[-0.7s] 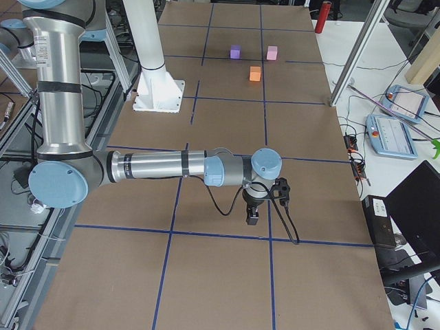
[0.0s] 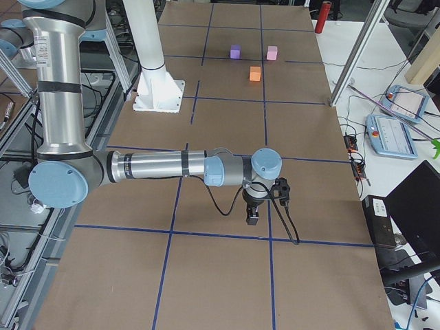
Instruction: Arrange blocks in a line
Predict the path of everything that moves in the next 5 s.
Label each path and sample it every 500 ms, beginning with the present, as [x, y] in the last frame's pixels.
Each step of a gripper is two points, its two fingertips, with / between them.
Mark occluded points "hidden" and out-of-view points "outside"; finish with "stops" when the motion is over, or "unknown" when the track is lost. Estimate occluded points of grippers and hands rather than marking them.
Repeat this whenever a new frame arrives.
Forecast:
orange block: [255, 74] [255, 74] [255, 74] [255, 74] [255, 74] [255, 74] [255, 74] [255, 68] [256, 58] [255, 52] [254, 52]
right gripper: outside outside [261, 15]/[261, 12] [261, 36]/[261, 33] [261, 58]/[261, 54] [260, 72]/[260, 68] [257, 76]/[257, 71] [256, 72]/[256, 67] [256, 61]/[256, 56] [258, 52]/[258, 48] [261, 47]/[261, 43]

